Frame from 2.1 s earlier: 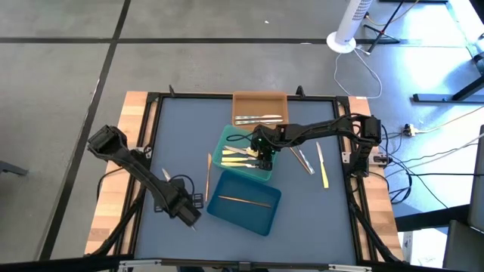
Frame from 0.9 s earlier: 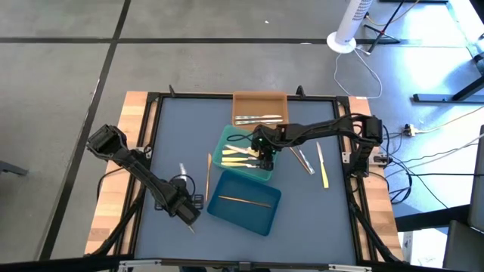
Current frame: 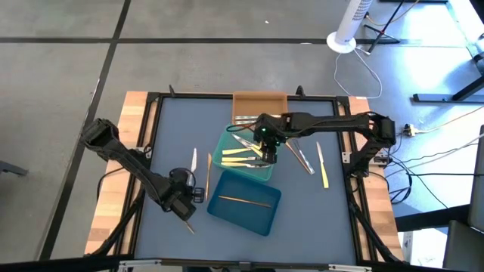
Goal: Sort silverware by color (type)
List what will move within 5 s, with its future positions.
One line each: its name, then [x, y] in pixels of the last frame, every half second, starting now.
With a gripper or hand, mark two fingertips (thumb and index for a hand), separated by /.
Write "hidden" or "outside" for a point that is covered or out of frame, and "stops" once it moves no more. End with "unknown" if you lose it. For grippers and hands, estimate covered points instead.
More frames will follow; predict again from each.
silver knife: [191, 175] [200, 156] [221, 136] [240, 114] [251, 107] [260, 112] [260, 118] [258, 121] stops
human hand: outside outside outside outside outside outside [222, 266]/[215, 268] [218, 261]/[205, 265] [216, 264]/[203, 266] stops
robot's left gripper: [189, 193]/[190, 193] [198, 173]/[200, 174] [219, 147]/[220, 148] [232, 118]/[233, 119] [249, 108]/[249, 110] [253, 115]/[253, 117] [249, 114]/[249, 115] [245, 112]/[246, 114] [244, 116]/[244, 118] stops
robot's right gripper: [260, 150]/[261, 142] [272, 145]/[274, 137] [285, 141]/[287, 134] stops

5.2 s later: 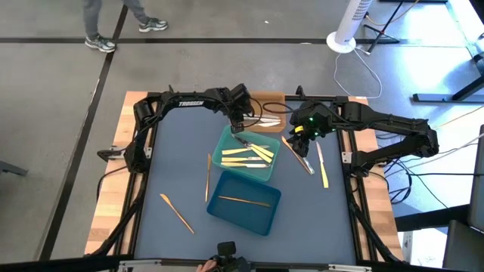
human hand: [216, 261]/[200, 265] [216, 262]/[204, 266] [217, 263]/[209, 267] [223, 264]/[216, 268] outside outside outside outside outside outside outside
robot's left gripper: [243, 116]/[243, 119] [243, 116]/[243, 119] [244, 116]/[244, 119] [250, 113]/[250, 116] [243, 121]/[242, 125] [216, 131]/[216, 135] [208, 144]/[208, 148] stops
robot's right gripper: [287, 141]/[290, 134] [289, 142]/[292, 135] [295, 146]/[298, 139] [300, 145]/[304, 137] [295, 147]/[298, 141] [292, 148]/[295, 142] [296, 153]/[299, 148] [293, 158]/[296, 152] [297, 159]/[300, 154] [297, 164]/[300, 158] [299, 166]/[301, 161]

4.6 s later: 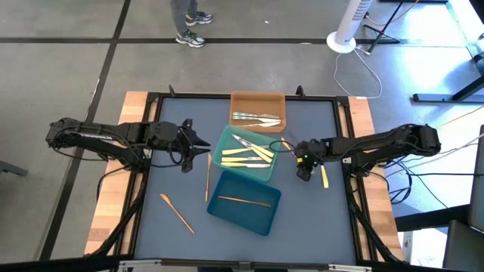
copper-colored knife: [296, 155] [296, 156] [297, 160] [297, 162] [297, 161] [298, 157] [295, 154] [281, 163] [267, 172] [253, 183] [244, 200]
robot's right gripper: [298, 166]/[300, 160] [299, 166]/[301, 161] [300, 163]/[300, 163] [300, 163]/[300, 163] [301, 162]/[302, 162] [303, 157]/[303, 157] [307, 152]/[307, 152] [300, 146]/[300, 146] [280, 157]/[280, 157] [263, 184]/[263, 184] [257, 201]/[257, 201]

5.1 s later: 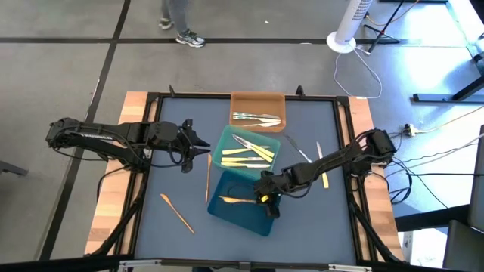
robot's left gripper: [210, 146]/[210, 151] [210, 147]/[210, 151] [207, 148]/[208, 152] [201, 154]/[202, 156] [204, 169]/[206, 171] [205, 175]/[208, 176] [204, 180]/[208, 182] [205, 181]/[209, 182] [205, 182]/[209, 183] stops
robot's right gripper: [257, 202]/[257, 202] [257, 199]/[257, 198] [257, 200]/[257, 197] [258, 203]/[257, 199] [260, 200]/[259, 196] [269, 188]/[268, 184] stops

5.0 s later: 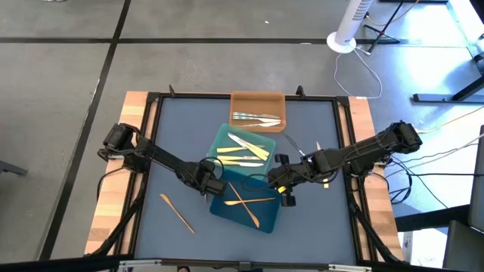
copper-colored knife: [208, 178] [207, 176] [200, 175] [187, 172] [188, 166] [206, 167] [236, 183] [249, 200] stops
robot's left gripper: [205, 184]/[209, 186] [206, 185]/[207, 186] [199, 186]/[200, 187] [175, 182]/[176, 183] [179, 172]/[180, 172] [213, 169]/[214, 170] [241, 186]/[241, 187] [240, 203]/[240, 204] stops
robot's right gripper: [270, 187]/[269, 183] [270, 187]/[269, 183] [270, 187]/[269, 182] [270, 187]/[269, 182] [270, 187]/[269, 182] [275, 186]/[275, 182] [285, 184]/[285, 179] [293, 173]/[293, 169] stops

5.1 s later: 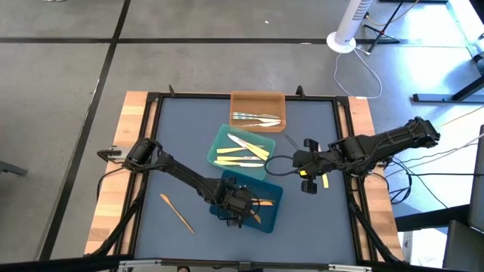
copper-colored knife: [248, 202] [248, 202] [247, 211] stops
robot's left gripper: [239, 199]/[239, 205] [239, 199]/[239, 205] [240, 199]/[241, 205] [240, 197]/[241, 203] [231, 179]/[232, 186] [213, 151]/[215, 158] [204, 153]/[206, 159] stops
robot's right gripper: [293, 172]/[293, 167] [293, 171]/[293, 167] [293, 172]/[293, 167] [293, 172]/[293, 167] [293, 172]/[293, 167] [294, 161]/[295, 157] [302, 144]/[305, 141] [305, 156]/[307, 154] [306, 160]/[309, 158] stops

